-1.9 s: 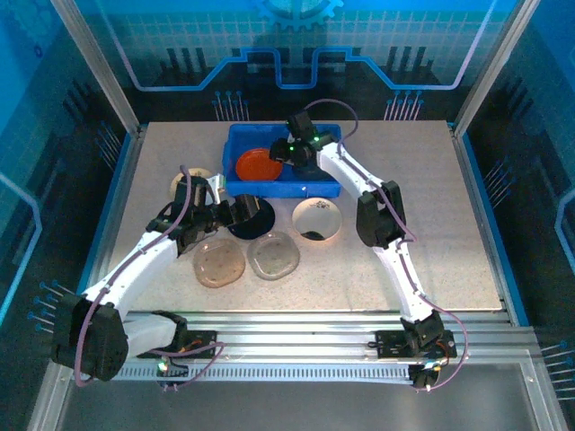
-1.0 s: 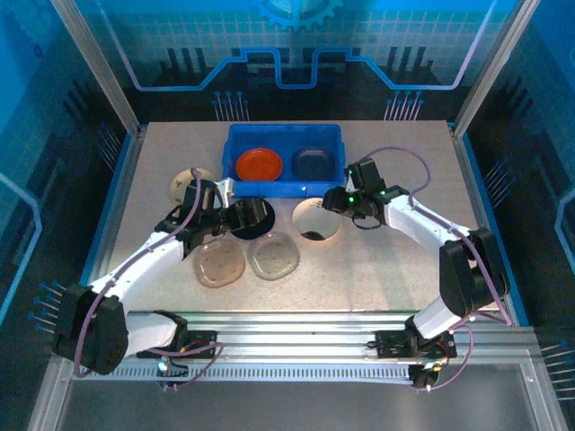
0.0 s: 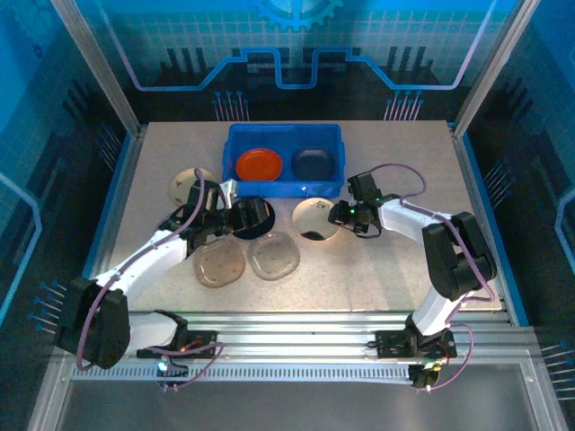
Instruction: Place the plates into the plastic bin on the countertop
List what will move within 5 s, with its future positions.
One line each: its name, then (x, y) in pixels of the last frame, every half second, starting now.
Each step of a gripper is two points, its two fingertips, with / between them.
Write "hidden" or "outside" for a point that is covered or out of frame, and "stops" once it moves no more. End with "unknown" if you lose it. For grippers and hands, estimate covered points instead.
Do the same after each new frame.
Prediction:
cream plate with dark patch: (316, 219) (315, 219) (315, 220) (314, 220) (309, 213) (298, 190) (287, 167) (272, 144) (260, 152) (261, 162) (260, 163)
robot's left gripper: (245, 219)/(266, 212) (246, 219)/(267, 212) (246, 220)/(268, 213) (252, 215)/(271, 209) (266, 211)/(279, 206) (277, 205)/(277, 205) (262, 205)/(281, 196) (227, 191)/(246, 179) (221, 189)/(239, 176) stops
robot's right gripper: (332, 219)/(343, 223) (333, 223)/(340, 226) (335, 225)/(336, 225) (341, 224)/(341, 225) (330, 217)/(331, 218) (320, 210)/(323, 211) (310, 188)/(311, 188) (290, 144)/(291, 145) (275, 152)/(276, 153) (272, 158)/(281, 162) (277, 162)/(288, 166)

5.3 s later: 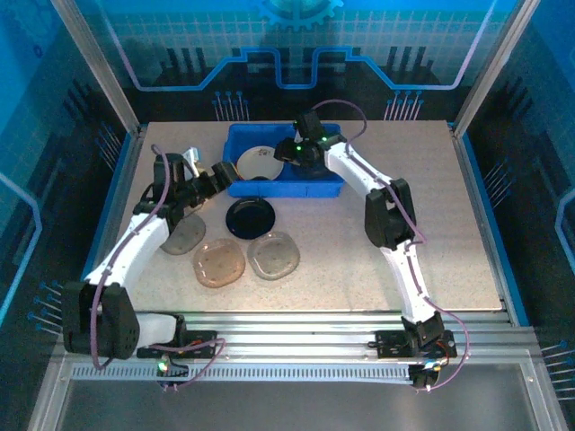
clear square plate: (273, 256) (273, 256) (273, 256) (273, 256) (272, 256) (273, 255) (278, 238) (280, 224) (284, 214) (296, 178) (311, 146)
robot's left gripper: (215, 185)/(234, 172) (196, 170)/(213, 154) (205, 186)/(221, 171) (226, 207)/(244, 196) (226, 217)/(244, 206) (230, 219)/(248, 209) (242, 223)/(259, 216) (256, 221)/(261, 219) (264, 212)/(264, 212) (273, 177)/(273, 177) (294, 137)/(294, 136)
robot's right gripper: (277, 156)/(288, 160) (292, 154)/(306, 157) (300, 208)/(313, 209) (290, 245)/(304, 244) (291, 250)/(297, 250) (294, 251)/(294, 251) (301, 236)/(302, 236) (302, 224)/(303, 224) (307, 219)/(311, 220) (339, 197)/(357, 205) (360, 194)/(377, 205)

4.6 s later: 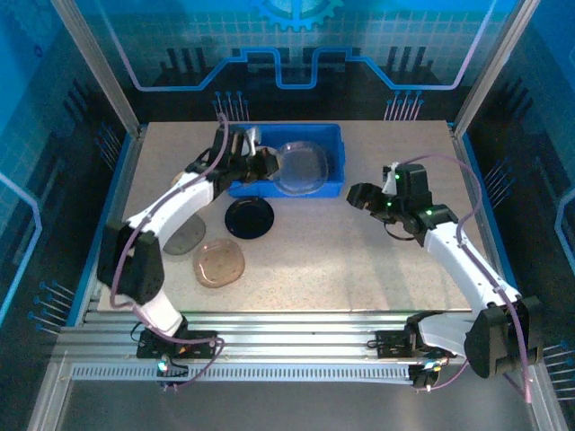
clear square plate: (300, 168) (314, 141) (311, 154) (311, 158) stops
robot's left gripper: (277, 165)/(278, 165) (295, 138)/(295, 138) (291, 151)/(292, 150) (285, 149)/(300, 143) (272, 157)/(290, 151) (244, 201)/(264, 195) (231, 232)/(248, 224) (221, 239)/(235, 229) (214, 236)/(227, 225) stops
robot's right gripper: (349, 195)/(366, 204) (361, 194)/(377, 205) (359, 201)/(375, 211) (353, 202)/(370, 212) (320, 213)/(336, 218) (282, 235)/(292, 238) (252, 240)/(258, 241) (242, 250)/(249, 250) (241, 258)/(249, 259) (236, 261)/(243, 261) (240, 264)/(241, 264)

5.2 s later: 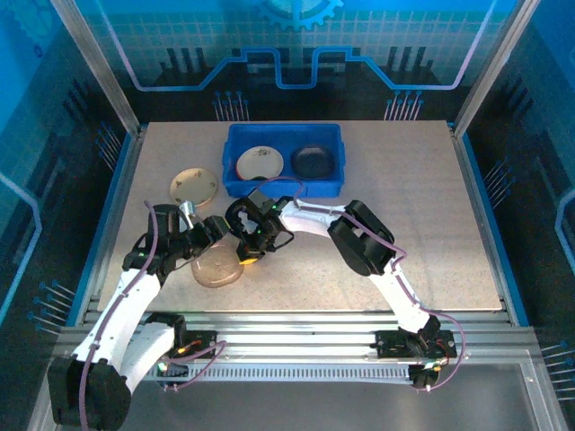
amber translucent square plate: (217, 264) (241, 250) (252, 238) (263, 220) (277, 176) (301, 137) (311, 150) (312, 161) stops
robot's left gripper: (213, 237)/(227, 226) (212, 232)/(228, 222) (231, 240)/(242, 235) (240, 225)/(240, 225) (255, 174)/(256, 174) (284, 135)/(284, 135) (296, 153)/(298, 151) (290, 151)/(307, 142) (280, 143)/(300, 135) (256, 181)/(276, 174) (248, 213)/(268, 208)
robot's right gripper: (241, 263)/(241, 263) (267, 251)/(267, 251) (283, 238)/(283, 238) (286, 232)/(292, 233) (329, 200)/(343, 206) (342, 213)/(356, 220) (346, 222)/(359, 231) (347, 221)/(360, 229) (334, 217)/(346, 222) (303, 218)/(311, 223) (276, 216)/(285, 221)

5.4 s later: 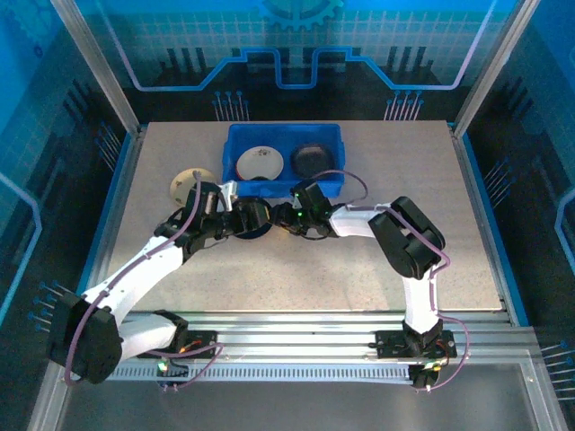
black round plate: (250, 218) (248, 217) (246, 217) (248, 216) (251, 215) (254, 214) (259, 173) (260, 154) (262, 159) stops
robot's left gripper: (247, 220)/(266, 214) (235, 223)/(253, 215) (232, 225)/(249, 215) (228, 223)/(245, 213) (224, 229)/(238, 220) (236, 219)/(236, 218) (224, 225)/(243, 210) (216, 228)/(237, 215) (213, 233)/(235, 220) (212, 233)/(234, 220) (199, 237)/(219, 221)
robot's right gripper: (269, 220)/(278, 225) (264, 221)/(272, 225) (262, 221)/(268, 224) (268, 226)/(269, 226) (279, 224)/(279, 225) (271, 215)/(278, 218) (278, 176)/(278, 176) (277, 154)/(277, 155) (273, 157)/(277, 159) (276, 160)/(285, 163) (283, 161)/(293, 163)

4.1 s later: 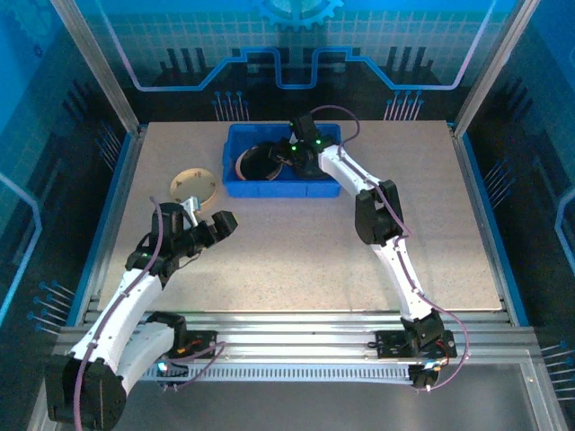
grey translucent square plate: hidden hidden hidden (180, 233) (180, 233) (179, 232) (177, 232) (180, 234) (207, 237) (247, 234) (265, 223)
robot's left gripper: (213, 233)/(235, 220) (211, 233)/(233, 220) (192, 238)/(212, 221) (179, 234)/(195, 212) (181, 240)/(195, 218) (182, 244)/(196, 222) (183, 249)/(197, 227) (183, 251)/(198, 229) (183, 234)/(200, 216) (215, 229)/(236, 219) (246, 220)/(246, 220)
robot's right gripper: (272, 157)/(279, 160) (277, 158)/(287, 160) (278, 166)/(287, 168) (221, 211)/(230, 210) (204, 224)/(214, 222) (203, 230)/(211, 228) (199, 229)/(205, 229) (201, 229)/(202, 229) (229, 237)/(230, 237) (281, 222)/(282, 222) (290, 220)/(291, 220)

